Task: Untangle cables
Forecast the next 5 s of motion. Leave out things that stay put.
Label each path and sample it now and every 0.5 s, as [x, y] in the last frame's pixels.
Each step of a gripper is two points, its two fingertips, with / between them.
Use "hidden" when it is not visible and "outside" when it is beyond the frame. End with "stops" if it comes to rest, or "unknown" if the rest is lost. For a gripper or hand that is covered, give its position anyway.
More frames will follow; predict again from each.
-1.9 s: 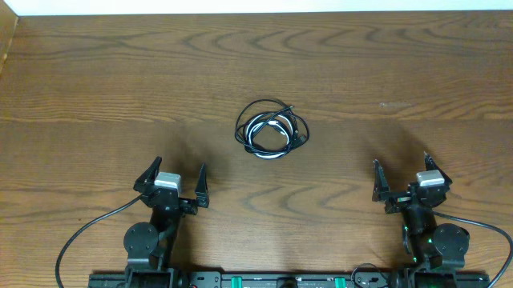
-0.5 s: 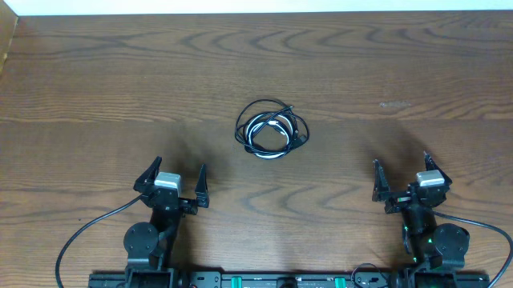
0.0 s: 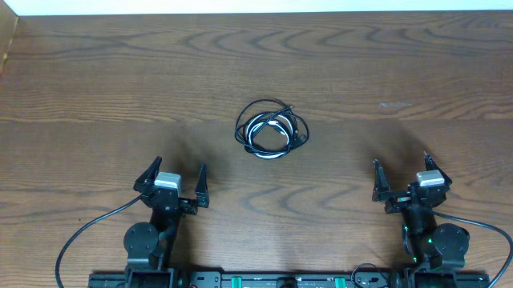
robot's left gripper: [162, 164]/[205, 172] [162, 164]/[205, 172] [162, 164]/[205, 172] [162, 164]/[205, 172] [162, 164]/[205, 172] [162, 164]/[205, 172] [164, 166]/[206, 173] [162, 150]/[205, 158] [168, 141]/[212, 155] [165, 115]/[210, 128] [170, 97]/[212, 105]
robot's right gripper: [377, 163]/[422, 156] [377, 163]/[422, 156] [377, 163]/[422, 156] [377, 163]/[422, 156] [377, 163]/[422, 156] [376, 164]/[420, 156] [373, 163]/[418, 153] [368, 165]/[414, 149] [367, 169]/[413, 148] [368, 153]/[412, 127] [367, 127]/[405, 99]

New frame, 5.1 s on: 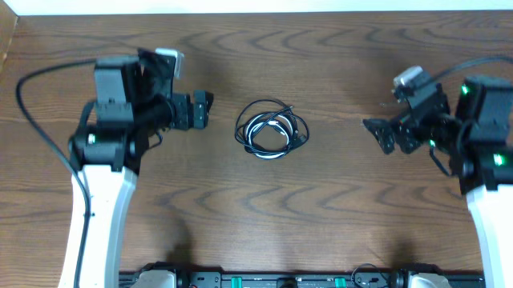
black cable: [272, 128] [272, 128] [272, 128] [272, 128] [272, 128] [262, 120] [246, 106] [229, 93] [273, 82] [261, 86] [286, 80]
white cable: [270, 135] [270, 135] [270, 135] [270, 135] [270, 135] [261, 128] [246, 117] [231, 106] [277, 101] [262, 110] [289, 104]
robot's left gripper: [171, 90]/[212, 98] [176, 88]/[215, 95] [184, 93]/[220, 99] [227, 114]/[251, 113] [223, 118]/[245, 118] [234, 125]/[246, 127] [247, 121]/[248, 121] [254, 53]/[255, 53] [272, 20]/[273, 20] [275, 20]/[276, 19] [274, 24]/[275, 24]
robot's right gripper: [365, 119]/[401, 92] [356, 113]/[390, 96] [355, 108]/[384, 100] [358, 114]/[388, 111] [359, 113]/[391, 110] [360, 113]/[392, 110] [359, 113]/[392, 109] [358, 110]/[391, 107] [330, 109]/[358, 102] [289, 104]/[310, 94] [290, 102]/[290, 102]

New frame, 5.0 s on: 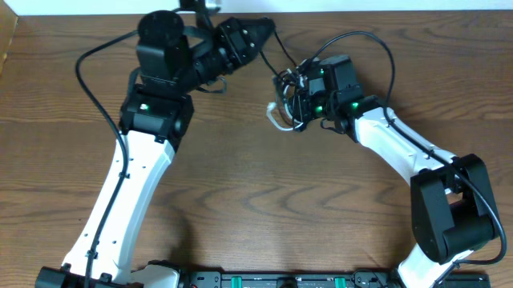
black cable: [286, 80] [274, 83] [269, 101] [258, 107] [257, 119] [250, 127] [245, 127] [239, 129] stops
white cable: [289, 104] [313, 110] [346, 116] [356, 118] [346, 122] [345, 123] [341, 126] [330, 130] stops
robot's left gripper: [274, 24]/[275, 24] [182, 17]/[183, 16] [143, 57]/[144, 56] [168, 99]/[169, 98] [197, 121]/[201, 121] [208, 128]/[227, 129] [249, 122]/[269, 130] [256, 127]/[275, 135] [268, 126]/[285, 139] [278, 135]/[292, 151] [281, 133]/[293, 154]
robot's right gripper: [290, 102]/[290, 102] [325, 110]/[326, 110] [353, 117]/[353, 117] [356, 117]/[357, 117] [346, 120]/[347, 120] [345, 120]/[345, 120] [342, 124]/[343, 124] [324, 127]/[324, 128] stops

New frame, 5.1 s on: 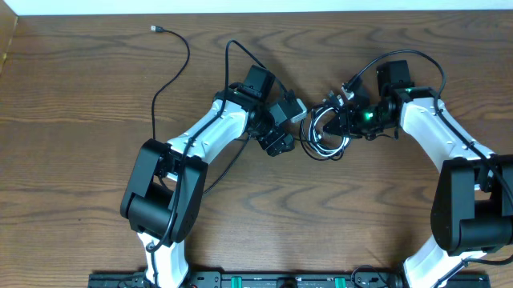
black cable: [238, 130] [238, 130] [238, 130] [238, 130] [241, 124] [250, 115] [268, 108] [258, 125] [258, 127] [264, 131] [274, 134]
white cable: [329, 131] [329, 131] [329, 132] [329, 132] [330, 127] [332, 120] [332, 126] [309, 139] stops
robot's left gripper: [281, 132]/[294, 153] [283, 128]/[294, 150] [295, 131]/[304, 153] [294, 135]/[302, 155] [298, 142]/[299, 143] [285, 87]/[286, 88] [262, 74]/[264, 74] [253, 108]/[269, 115] [262, 122]/[294, 138] [265, 104]/[294, 122] [275, 99]/[297, 118]
robot's right gripper: [325, 129]/[326, 129] [325, 129]/[326, 129] [325, 129]/[326, 129] [325, 129]/[326, 130] [327, 129]/[327, 129] [344, 129]/[348, 130] [343, 130]/[348, 131] [334, 119]/[356, 123] [341, 119]/[361, 124] stops

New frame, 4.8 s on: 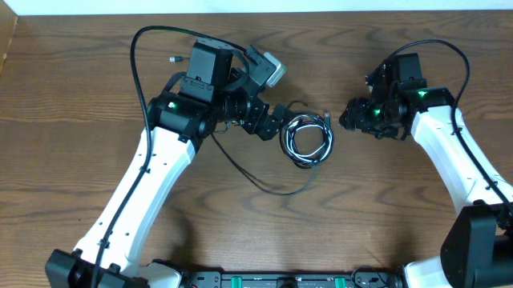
white cable: [309, 139] [309, 139] [309, 139] [309, 139] [309, 139] [307, 138] [305, 130] stops
robot's left gripper: [266, 90]/[295, 117] [285, 114]/[306, 126] [311, 142]/[325, 153] [316, 153]/[327, 160] [320, 158]/[329, 165] [319, 157]/[325, 162] [311, 137]/[322, 145] [297, 137]/[308, 146] [293, 140]/[305, 152] [297, 142]/[307, 155] [300, 152]/[306, 160]
robot's right gripper: [341, 119]/[362, 124] [342, 120]/[360, 124] [342, 119]/[360, 123] [366, 113]/[385, 119] [373, 114]/[392, 120] stops

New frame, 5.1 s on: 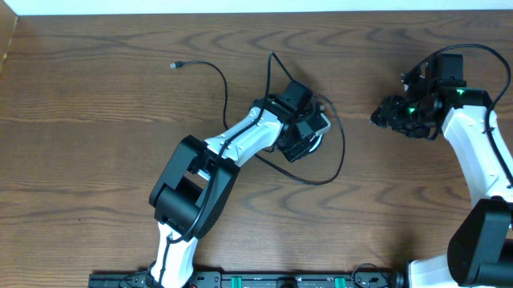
black cable: [277, 130] [275, 124] [277, 126] [276, 118] [273, 118] [274, 118] [274, 119] [275, 119] [285, 133] [289, 139] [289, 143]
white cable: [301, 130] [297, 121] [296, 128] [295, 107] [283, 96] [289, 90] [285, 91] [289, 91] [298, 105] [305, 116] [306, 119]
robot's left gripper: [303, 155]/[305, 158] [303, 136]/[304, 137] [302, 97]/[303, 98] [299, 26]/[300, 27] [293, 14]/[295, 15] [296, 17]/[297, 18] [293, 18]/[295, 19] [293, 18]/[295, 19] outside [197, 27]/[198, 27] [202, 71]/[204, 71]
robot's right gripper: [373, 116]/[392, 123] [350, 114]/[369, 118] [320, 104]/[336, 106] [315, 112]/[332, 115] [305, 109]/[319, 111] [298, 117]/[311, 113] [291, 128]/[302, 121] [280, 123]/[292, 113] [308, 116]/[308, 116] [311, 126]/[311, 126] [301, 131]/[315, 134]

